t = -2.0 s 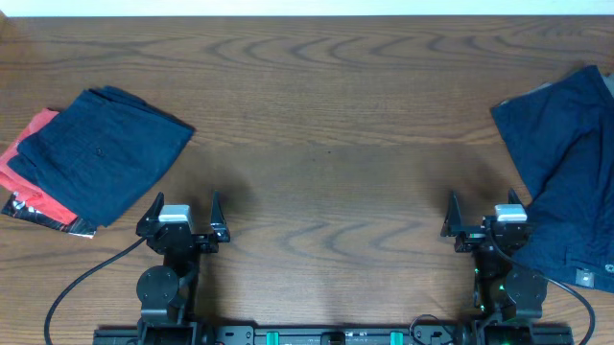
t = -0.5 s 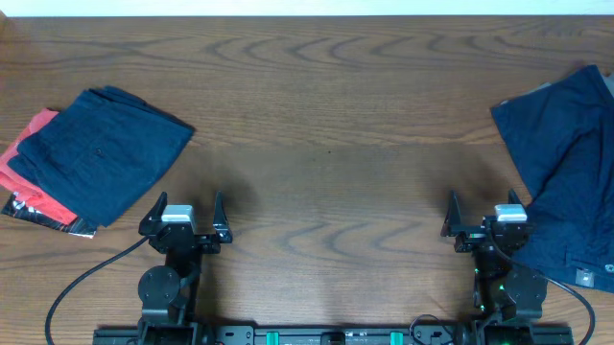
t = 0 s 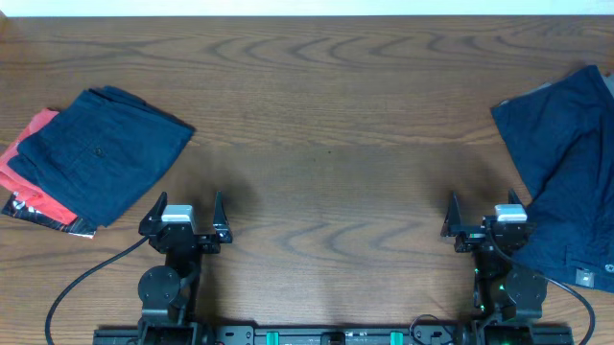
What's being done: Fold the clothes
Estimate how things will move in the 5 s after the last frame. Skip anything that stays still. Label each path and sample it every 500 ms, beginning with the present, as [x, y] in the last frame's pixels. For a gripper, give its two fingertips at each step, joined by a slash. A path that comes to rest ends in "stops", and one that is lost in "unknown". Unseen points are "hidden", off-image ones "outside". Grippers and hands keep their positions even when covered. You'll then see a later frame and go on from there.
navy blue shorts: [570, 177] [570, 177] [570, 177] [570, 177] [570, 177] [570, 177] [570, 177] [570, 172] [572, 155] [578, 130] [583, 105]
robot's left gripper: [167, 195]/[218, 194] [167, 195]/[218, 194] [179, 205]/[226, 203] [183, 207]/[232, 204] [189, 206]/[237, 204] stops
robot's right gripper: [453, 192]/[507, 191] [452, 193]/[506, 191] [458, 197]/[512, 198] [459, 193]/[513, 196] [479, 217]/[531, 241] [488, 227]/[531, 251] [492, 243]/[526, 262] [510, 251]/[510, 251] [551, 199]/[554, 201] [593, 174]/[594, 175] [595, 65]/[595, 65]

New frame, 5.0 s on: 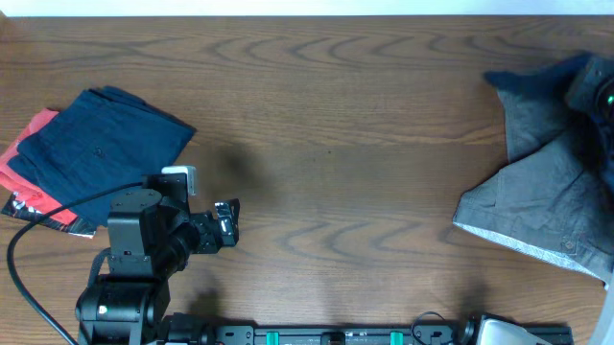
navy blue shorts: [583, 105] [497, 137] [474, 146] [447, 148] [447, 148] [447, 148] [440, 149] [340, 112] [335, 113] [328, 114] [312, 118]
grey shorts: [553, 185] [547, 177] [537, 171] [531, 171] [531, 171] [531, 171] [523, 172] [444, 181] [439, 182] [434, 183] [414, 189]
robot's left gripper: [188, 206]/[237, 203] [188, 206]/[237, 203] [188, 206]/[237, 203] [188, 196]/[236, 191] [236, 179]/[276, 171] [297, 189]/[331, 186] [303, 180]/[304, 180] [208, 106]/[243, 87] [257, 195]/[295, 178] [304, 202]/[306, 202] [271, 188]/[272, 187]
robot's right gripper: [595, 65]/[595, 65] [429, 125]/[429, 125] [336, 140]/[341, 137] [428, 137]/[481, 144] [509, 160]/[560, 188] [516, 165]/[567, 195] [516, 165]/[567, 194] [515, 167]/[567, 196] [515, 168]/[567, 196] [515, 168]/[567, 196] [455, 185]/[490, 201]

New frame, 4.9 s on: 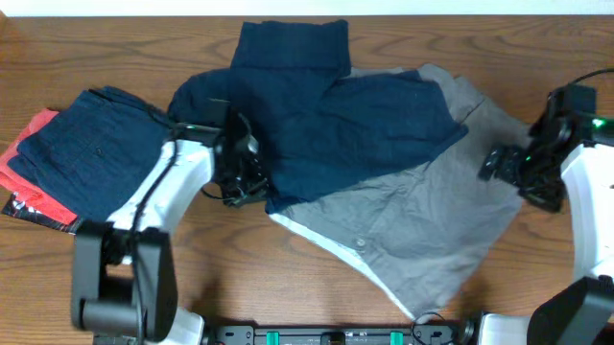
navy blue shorts: [313, 118] [311, 118] [310, 118] [309, 120] [331, 132] [331, 132] [321, 133] [311, 133] [301, 133] stops
grey shorts: [413, 189] [417, 192] [417, 192] [414, 192] [449, 196] [449, 198] [464, 197] [479, 196] [494, 195] [515, 203] [525, 206]
robot's left gripper: [274, 193]/[275, 192] [273, 188]/[274, 187] [272, 189]/[274, 188] [262, 200]/[267, 198] [252, 210]/[269, 202] [254, 219]/[286, 204] [279, 231]/[301, 222] [284, 221]/[285, 221] [235, 209]/[236, 208] [234, 213]/[234, 212] [234, 215]/[234, 214]
robot's right gripper: [477, 178]/[522, 200] [396, 196]/[400, 196] [407, 201]/[410, 201] [467, 206]/[467, 206] [541, 248]/[543, 250] [477, 187]/[483, 191] [414, 194]/[423, 196] [419, 190]/[431, 192] [517, 201]/[529, 210] [557, 183]/[570, 195] [470, 199]/[484, 206]

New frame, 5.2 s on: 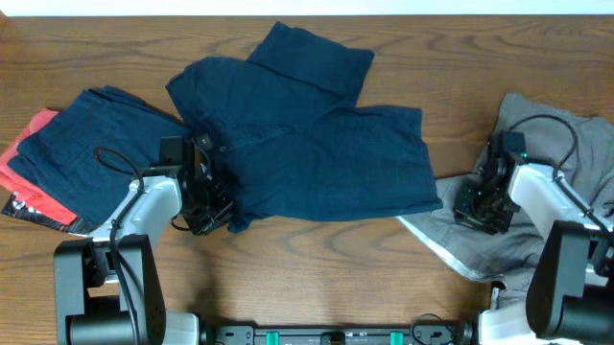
navy blue shorts: [297, 136] [297, 137] [296, 138] [296, 138] [296, 138] [296, 139] [296, 140] [294, 143] [294, 145] stops
grey shorts: [526, 206] [543, 205] [551, 203] [551, 204] [560, 206] [576, 212] [573, 217] stops
robot's left gripper: [234, 215]/[234, 214] [234, 218]/[235, 217] [234, 219]/[235, 218] [234, 219]/[235, 218] [234, 220]/[235, 219] [234, 220]/[235, 220] [234, 221]/[235, 220] [230, 227]/[231, 226] stops
robot's right gripper: [460, 220]/[475, 227] [531, 225]/[547, 242] [571, 197]/[586, 216] [482, 156]/[499, 166] [491, 216]/[506, 228] [567, 266]/[576, 282] [500, 185]/[523, 205] [436, 191]/[460, 202] [414, 199]/[427, 204] [421, 214]/[425, 216] [419, 227]/[444, 243]

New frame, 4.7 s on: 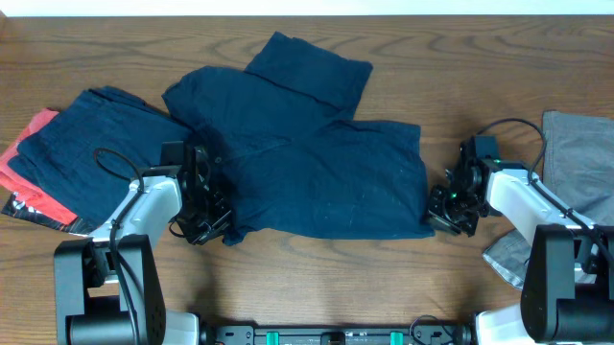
navy blue shorts: [296, 149] [295, 149] [294, 149] [304, 157] [316, 165] [319, 155] [306, 144] [295, 147] [293, 146] [294, 142] [297, 140]
robot's left gripper: [228, 228]/[229, 228] [228, 228]/[229, 228] [228, 230]/[229, 229] [239, 248]/[240, 247] [266, 263]/[268, 263] [241, 220]/[242, 219] [208, 185]/[209, 182] [191, 169]/[205, 146] [167, 145]/[181, 119] [213, 175]/[231, 154] [219, 201]/[239, 182]
robot's right gripper: [423, 222]/[432, 228] [419, 228]/[443, 243] [418, 227]/[426, 233] [435, 222]/[435, 222] [490, 184]/[490, 184] [465, 93]/[465, 93] [391, 57]/[391, 57] [351, 84]/[356, 84] [368, 93]/[384, 92] [363, 143]/[369, 142] [411, 158]/[421, 161]

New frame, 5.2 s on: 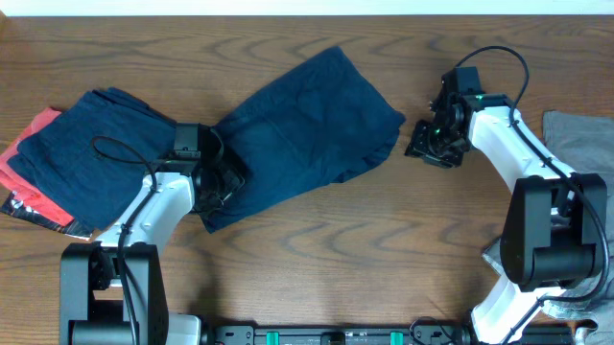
navy blue shorts: [299, 140] [299, 140] [300, 142] [308, 146] [314, 153] [310, 165] [312, 167] [326, 168] [340, 169] [341, 173] [318, 167]
robot's left gripper: [220, 201]/[240, 182] [220, 204]/[240, 185] [220, 212]/[240, 192] [225, 218]/[244, 204] [227, 220]/[245, 207] [211, 235]/[241, 219] [191, 224]/[227, 198] [209, 215]/[243, 193] [242, 204]/[262, 194] [252, 211]/[253, 211] [244, 168]/[245, 168]
robot's right gripper: [406, 152]/[422, 159] [389, 146]/[402, 150] [388, 142]/[388, 142] [418, 136]/[418, 136] [446, 138]/[448, 139] [451, 86]/[451, 86] [382, 155]/[382, 155] [418, 174]/[418, 174] [425, 169]/[425, 169] [389, 144]/[389, 144] [319, 193]/[319, 193]

